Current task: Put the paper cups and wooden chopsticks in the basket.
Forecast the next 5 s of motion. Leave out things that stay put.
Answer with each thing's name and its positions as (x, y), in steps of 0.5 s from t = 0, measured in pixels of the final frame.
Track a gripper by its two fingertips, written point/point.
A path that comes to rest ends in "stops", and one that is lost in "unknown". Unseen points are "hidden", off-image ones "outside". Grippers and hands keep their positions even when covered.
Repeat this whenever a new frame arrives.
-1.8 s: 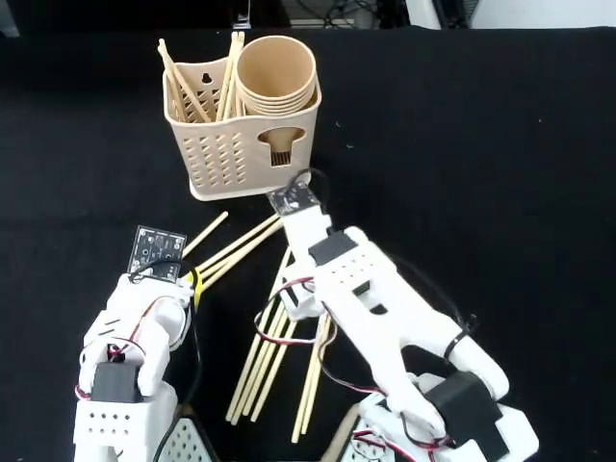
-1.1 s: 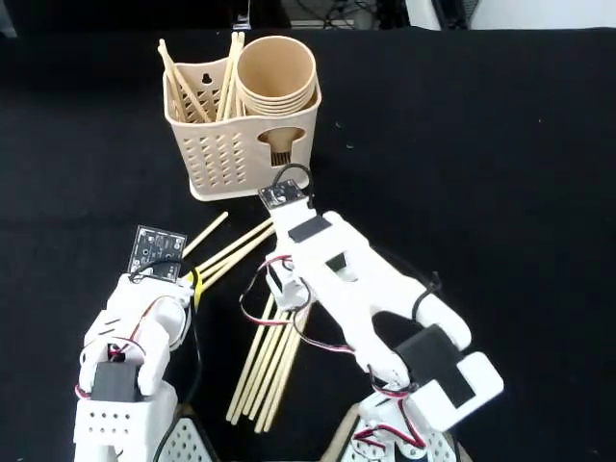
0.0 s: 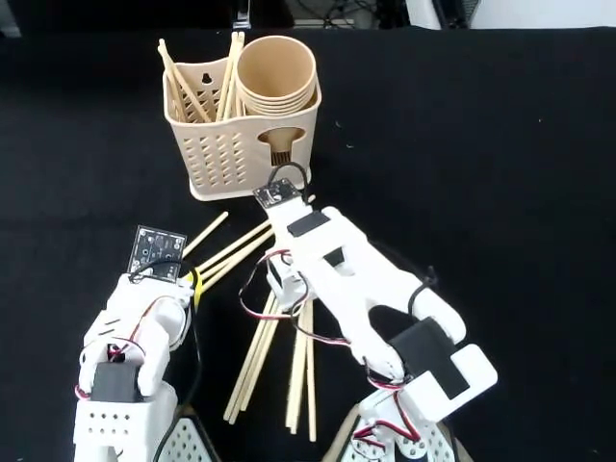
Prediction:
wooden chopstick: (299, 336) (314, 334) (333, 320) (365, 270) (367, 214) (376, 188) (297, 102) (231, 37) (215, 53) (201, 73) (192, 100)
wooden chopstick: (302, 343) (319, 341) (342, 324) (372, 283) (372, 220) (378, 193) (300, 106) (234, 41) (218, 56) (205, 76) (197, 101)
wooden chopstick: (310, 349) (312, 337) (329, 335) (357, 300) (360, 298) (414, 326) stops
right gripper: (294, 300)/(313, 294) (296, 299)/(310, 294) (319, 285)/(333, 280) (354, 252)/(370, 248) (362, 204)/(376, 200) (365, 162)/(381, 159) (285, 81)/(305, 78) (217, 19)/(241, 16) (201, 34)/(225, 26) (236, 64)/(264, 55) (351, 114)/(385, 111)

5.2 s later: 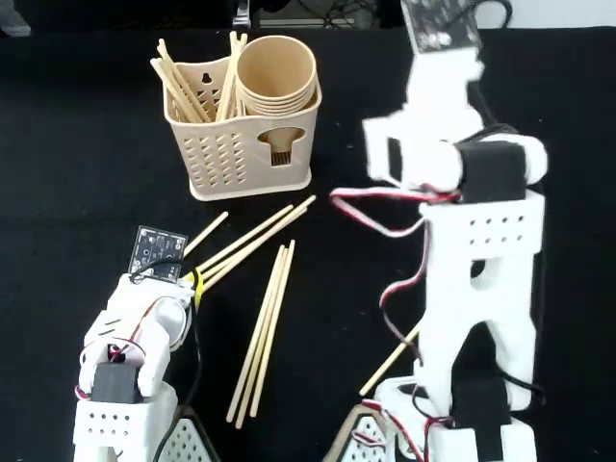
wooden chopstick: (416, 327) (416, 327) (416, 327) (419, 328) (422, 329) (394, 302) (324, 284) (310, 283) stops
left gripper: (181, 296)/(191, 298) (181, 296)/(191, 298) (181, 296)/(191, 298) (181, 296)/(191, 298) (181, 296)/(191, 298) (181, 296)/(191, 298) (181, 296)/(191, 298) (183, 296)/(193, 299) (186, 296)/(195, 299) (191, 290)/(202, 293) (199, 279)/(211, 283)
right gripper: (397, 135)/(433, 133) (446, 252)/(479, 260) (443, 275)/(474, 287) (439, 276)/(461, 284) (436, 277)/(449, 282) (394, 252)/(407, 254) (315, 243)/(332, 239) (340, 251)/(359, 249) (389, 261)/(410, 262) (409, 274)/(428, 276) (409, 289)/(424, 291)

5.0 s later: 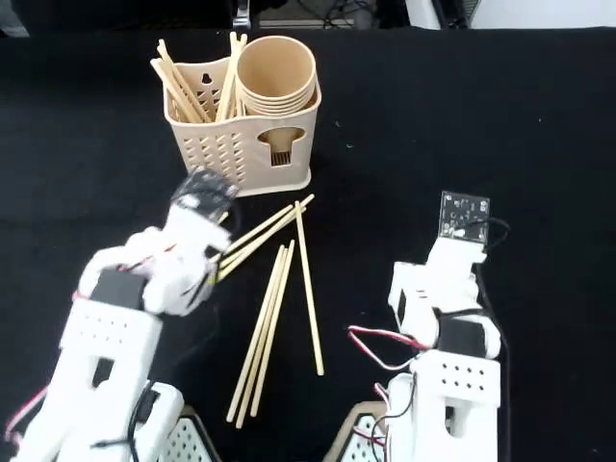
wooden chopstick: (309, 288) (309, 288) (308, 289) (307, 290) (295, 292) (280, 293) (274, 297) (265, 304) (259, 303) (258, 304) (245, 308)
wooden chopstick: (256, 333) (256, 333) (256, 333) (257, 333) (257, 333) (256, 334) (252, 332) (243, 328) (228, 324) (227, 323) (227, 313)
wooden chopstick: (263, 338) (263, 338) (263, 338) (263, 338) (262, 340) (260, 344) (254, 342) (244, 339) (226, 333) (224, 331) (224, 320)
wooden chopstick: (272, 328) (272, 328) (272, 328) (272, 328) (272, 328) (270, 327) (265, 325) (257, 320) (245, 316) (243, 316) (235, 315)
left gripper: (199, 279)/(211, 283) (271, 268)/(295, 275) (272, 268)/(305, 279) (272, 269)/(315, 283) (268, 273)/(307, 285) (261, 278)/(290, 286) (259, 282)/(282, 289) (258, 287)/(275, 295) (258, 289)/(268, 295) (257, 290)/(267, 297) (249, 292)/(259, 301)
right gripper: (409, 289)/(424, 291) (424, 294)/(438, 297) stops

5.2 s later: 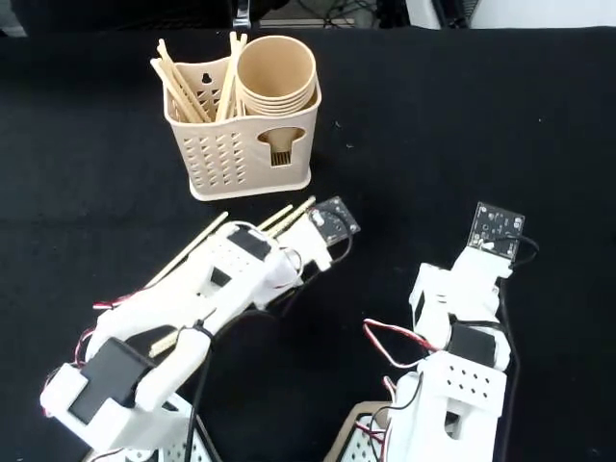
wooden chopstick: (227, 306) (226, 305) (224, 304) (222, 306) (219, 276) (178, 167) (130, 77) (142, 50) (172, 66) (190, 98) (197, 111)
wooden chopstick: (224, 313) (224, 311) (223, 310) (221, 311) (217, 281) (178, 172) (133, 81) (146, 55) (171, 68) (182, 97) (187, 109)
wooden chopstick: (231, 314) (228, 315) (225, 317) (221, 320) stops
left gripper: (244, 292)/(253, 303) (242, 292)/(252, 304) (240, 292)/(250, 305) (238, 294)/(245, 303) (223, 268)/(230, 277) (174, 171)/(185, 176) (99, 60)/(119, 54) (102, 10)/(121, 4) (127, 15)/(150, 12) (130, 37)/(167, 32) (137, 159)/(180, 163)

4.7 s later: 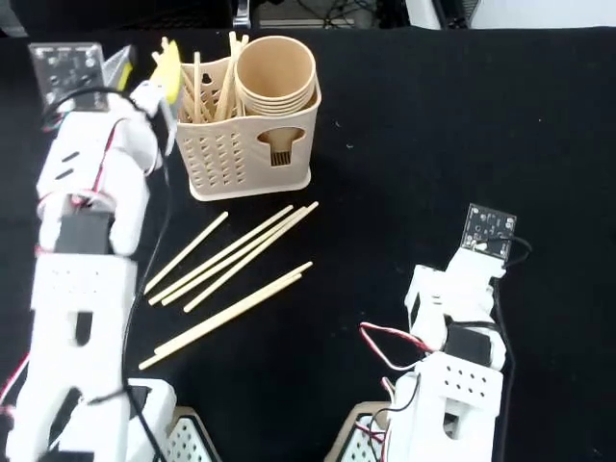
wooden chopstick: (163, 273) (163, 273) (163, 273) (162, 274) (161, 279) (160, 284) (162, 282) (199, 257) (164, 126) (135, 50) (165, 60)
wooden chopstick: (220, 254) (220, 254) (220, 254) (218, 252) (213, 252) (208, 251) (210, 250) (240, 236) (176, 93) (124, 30) (157, 45)
left gripper: (131, 45)/(173, 40) (144, 209)/(184, 218) (160, 256)/(189, 273) (162, 256)/(191, 279) (166, 262)/(186, 280) (170, 267)/(180, 280) (171, 269)/(179, 280) (186, 258)/(193, 268) (152, 140)/(166, 146) (116, 46)/(135, 40) (147, 34)/(162, 31)

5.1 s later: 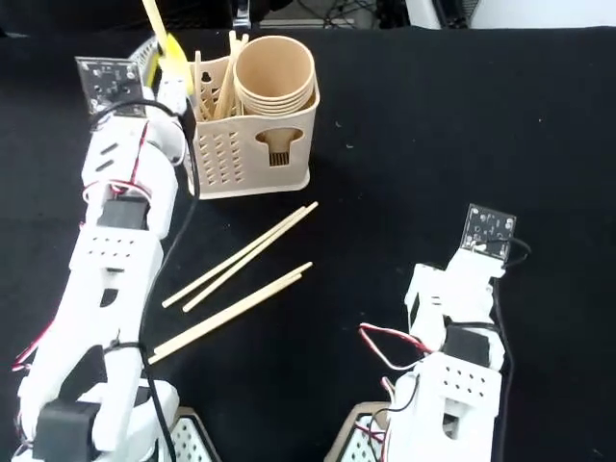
wooden chopstick: (173, 65) (188, 82) (203, 99) (212, 109) stops
wooden chopstick: (167, 50) (187, 72) (207, 94) (219, 108) stops
wooden chopstick: (235, 256) (235, 256) (235, 256) (235, 256) (235, 256) (235, 256) (236, 256) (224, 216) (208, 167) (194, 115) (180, 59)
wooden chopstick: (251, 256) (251, 256) (251, 256) (251, 256) (251, 256) (251, 256) (250, 251) (236, 209) (219, 156) (200, 103) (179, 49)
left gripper: (157, 36)/(170, 34) (159, 51)/(184, 52) (161, 67)/(197, 71) (175, 142)/(216, 154) (201, 273)/(236, 297) (203, 267)/(229, 292) (208, 267)/(220, 281) (196, 234)/(206, 243) (179, 193)/(191, 199) (168, 134)/(181, 138) (165, 50)/(179, 49)

